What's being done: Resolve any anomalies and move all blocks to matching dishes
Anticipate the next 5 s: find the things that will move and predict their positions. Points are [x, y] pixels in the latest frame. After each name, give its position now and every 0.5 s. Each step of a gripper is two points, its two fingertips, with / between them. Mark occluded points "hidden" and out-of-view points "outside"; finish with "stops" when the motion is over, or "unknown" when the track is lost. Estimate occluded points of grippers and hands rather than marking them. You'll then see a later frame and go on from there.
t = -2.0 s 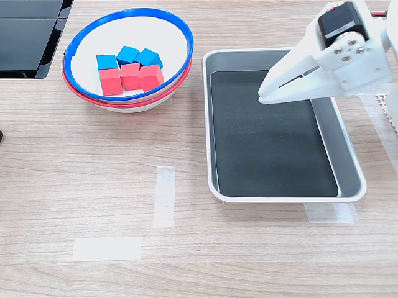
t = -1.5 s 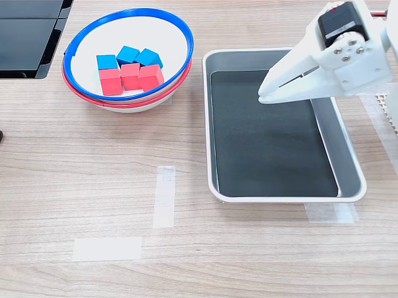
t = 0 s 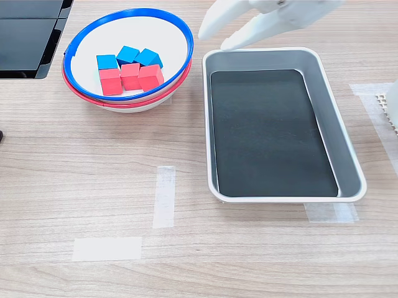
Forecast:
blue-rimmed bowl: [128, 56] [127, 55] [115, 52] [103, 58] [91, 65] [73, 84] [68, 132] [92, 188] [101, 187] stops
red block: [151, 78] [150, 77] [139, 73] [131, 81] [122, 88] [109, 106] [109, 148] [131, 197] [138, 199] stops
red block: [131, 76] [130, 76] [118, 72] [108, 80] [98, 88] [80, 108] [78, 153] [103, 203] [110, 203] stops
red block: [111, 82] [110, 81] [96, 77] [85, 87] [74, 97] [53, 121] [51, 171] [81, 221] [86, 218] stops
blue block: [108, 65] [107, 64] [93, 59] [81, 68] [68, 76] [45, 98] [38, 147] [68, 199] [75, 196] [79, 195] [79, 195]
blue block: [127, 57] [127, 57] [114, 51] [103, 57] [92, 63] [72, 81] [66, 125] [91, 178] [100, 177] [104, 176] [104, 176]
blue block: [149, 60] [148, 60] [136, 55] [127, 60] [118, 65] [101, 81] [97, 122] [119, 174] [126, 176] stops
gripper: [221, 41]/[208, 34] [186, 44]/[176, 41] [168, 57]/[158, 55] [167, 54]/[167, 54] [155, 35]/[154, 35] [140, 66]/[139, 66] [137, 102]/[137, 102] [155, 151]/[154, 151] [173, 152]/[167, 153] [189, 111]/[183, 113] [152, 171]/[139, 179]

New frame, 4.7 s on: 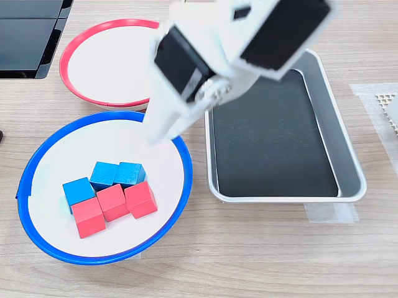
red block: [141, 200] [141, 200] [141, 200] [140, 199] [141, 197] [138, 180] [133, 137] [127, 94] [124, 83] [121, 81] [121, 81]
blue block: [104, 176] [104, 176] [104, 176] [102, 174] [99, 171] [99, 171] [99, 171] [99, 171] [99, 171] [99, 171] [100, 168]
gripper: [165, 134]/[155, 137] [150, 185]/[133, 198] [151, 185]/[136, 203] [142, 174]/[133, 195] [148, 181]/[143, 203] [150, 180]/[149, 185] [149, 68]/[146, 71] [143, 61]/[134, 70] [130, 91]/[128, 92] [106, 170]/[102, 192] [111, 177]/[111, 197]

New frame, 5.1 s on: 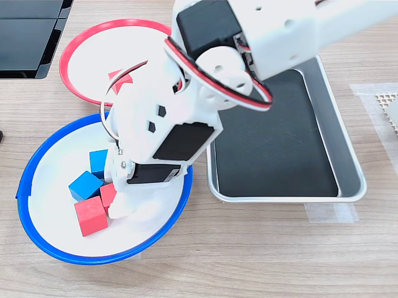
red block: [121, 81] [121, 81] [121, 81] [114, 83] [106, 86] stops
red block: [115, 197] [124, 151] [134, 105] [133, 87] [130, 76] [130, 76] hidden hidden hidden hidden [130, 76]
red block: [91, 216] [92, 215] [94, 215] [95, 215] [95, 215] [95, 215] [95, 215] [95, 215] [105, 210] [120, 196] [131, 115]
gripper: [114, 177]/[114, 197] [117, 187]/[118, 193] [133, 120]/[132, 123] [155, 34]/[151, 39] [143, 58]/[129, 67] [123, 171]/[100, 176] [114, 194]/[95, 201] [114, 196]/[92, 204] [118, 191]/[95, 199] [121, 184]/[117, 186] [141, 111]/[136, 113]

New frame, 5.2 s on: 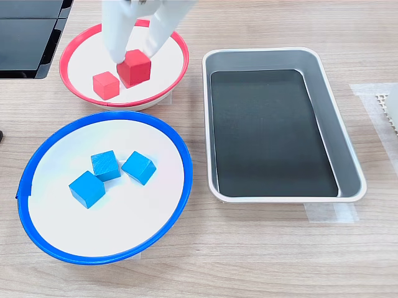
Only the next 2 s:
red block: [134, 67] [135, 85] [132, 88] stops
gripper: [142, 58]/[139, 59] [146, 49]/[128, 55] [142, 27]/[141, 26] [244, 71]/[244, 71] [267, 85]/[267, 85]

